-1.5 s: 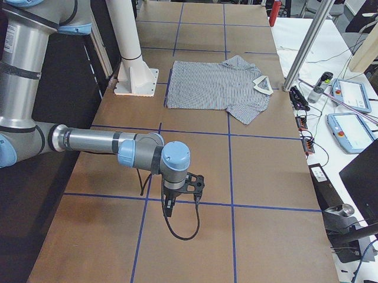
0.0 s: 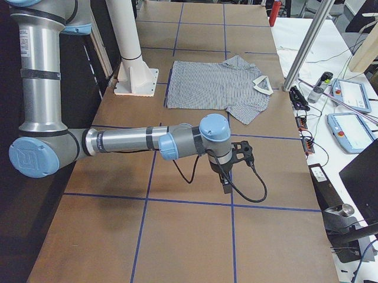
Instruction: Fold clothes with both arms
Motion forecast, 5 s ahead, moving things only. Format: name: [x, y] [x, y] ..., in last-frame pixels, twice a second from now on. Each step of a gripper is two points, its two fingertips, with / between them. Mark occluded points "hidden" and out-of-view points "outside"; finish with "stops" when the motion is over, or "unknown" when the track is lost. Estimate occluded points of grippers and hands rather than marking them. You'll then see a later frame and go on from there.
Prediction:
robot's right gripper: [222, 170]/[227, 190] [238, 148]/[243, 167] [248, 123]/[248, 137] [247, 113]/[246, 121] [247, 115]/[246, 122] [246, 120]/[246, 127] [245, 121]/[245, 128] [246, 120]/[246, 126] [246, 120]/[246, 126] [246, 123]/[246, 125] [248, 118]/[248, 118]

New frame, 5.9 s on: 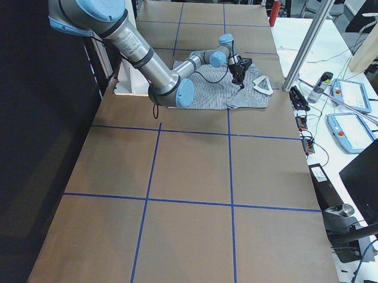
robot's left gripper: outside outside outside/[236, 3] [240, 18]/[236, 23] [242, 38]/[242, 40] [242, 48]/[242, 51] [239, 53]/[239, 56] [238, 55]/[238, 58] [238, 56]/[238, 58] [239, 56]/[239, 56] [238, 61]/[238, 61]
robot's right gripper: [242, 88]/[242, 88] [241, 85]/[240, 86] [247, 79]/[244, 86] [250, 91]/[251, 101] [249, 113]/[253, 127] [246, 119]/[251, 134] stops

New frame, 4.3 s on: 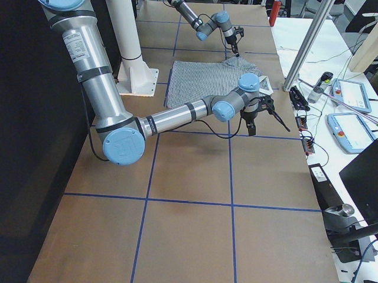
robot's left gripper: [238, 57]/[238, 57] [239, 56]/[239, 56] [238, 68]/[238, 68] [239, 68]/[239, 71] [232, 58]/[231, 65] [214, 52]/[210, 58] [193, 57]/[191, 62] [183, 59]/[182, 63] [179, 59]/[179, 63] [177, 60]/[176, 64] [176, 61]/[176, 64]
robot's right gripper: [246, 120]/[251, 135] [247, 120]/[251, 135] [247, 120]/[251, 134] [248, 116]/[251, 131] [238, 98]/[238, 112] [207, 86]/[203, 99] [184, 86]/[178, 97] [179, 86]/[173, 97] stops

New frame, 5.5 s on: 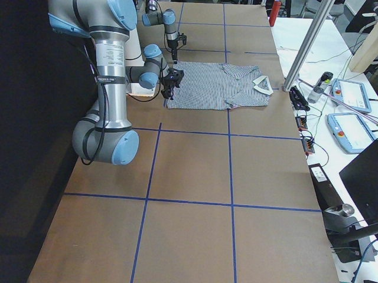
striped polo shirt: [217, 86] [217, 86] [217, 86] [217, 86] [217, 86] [217, 86] [217, 86] [217, 86] [217, 86] [214, 84] [208, 81]
robot's left gripper: [176, 62]/[176, 64] [176, 63]/[176, 63] [176, 63]/[176, 63] [178, 63]/[178, 64] [180, 63]/[180, 63] [180, 62]/[180, 62] [180, 62]/[180, 62] [180, 62]/[180, 62] [180, 62]/[180, 62] [178, 55]/[178, 55] [167, 33]/[167, 33]
robot's right gripper: [178, 88]/[172, 99] [177, 89]/[172, 99] [173, 94]/[168, 102] [171, 99]/[167, 106] [172, 101]/[169, 107] [173, 101]/[170, 107] [172, 103]/[169, 108] [172, 104]/[169, 108] [171, 106]/[171, 106] [171, 99]/[171, 99] [160, 75]/[160, 75]

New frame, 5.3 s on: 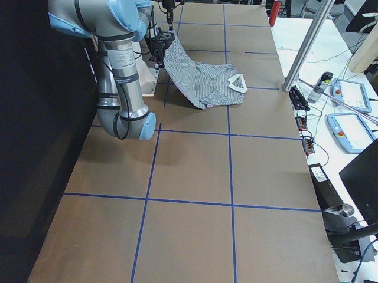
striped polo shirt: [203, 80] [213, 82] [216, 84] [218, 86] [219, 86] [219, 86] [219, 86] [219, 86] [219, 86] [219, 86] [219, 82]
robot's left gripper: [172, 31]/[172, 31] [200, 29]/[200, 29] [223, 37]/[223, 37] [238, 51]/[238, 51] [241, 55]/[241, 55] [237, 48]/[235, 54] [222, 47]/[220, 53] [208, 57]/[207, 60] [203, 62]/[203, 64] [201, 63]/[201, 65] [201, 62]/[201, 62]
robot's right gripper: [163, 68]/[163, 68] [189, 70]/[189, 70] [219, 79]/[219, 79] [237, 91]/[237, 91] [241, 100]/[241, 100] [246, 98]/[244, 104] [248, 101]/[249, 111] stops

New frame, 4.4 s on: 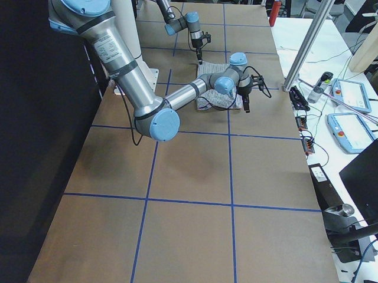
striped polo shirt: [219, 86] [219, 83] [219, 79] [226, 76] [234, 72] [237, 70] stops
robot's left gripper: [201, 63]/[201, 65] [201, 63]/[201, 63] [213, 53]/[213, 53] [240, 52]/[240, 52] [255, 48]/[255, 49] [255, 42]/[253, 49] stops
robot's right gripper: [247, 101]/[248, 112] [247, 102]/[247, 113] [247, 102]/[247, 113] [247, 101]/[246, 112] [245, 99]/[244, 110] [241, 87]/[237, 97] [241, 76]/[237, 84] [241, 78]/[237, 86] [240, 81]/[236, 87] [239, 83]/[237, 87] [238, 85]/[238, 86]

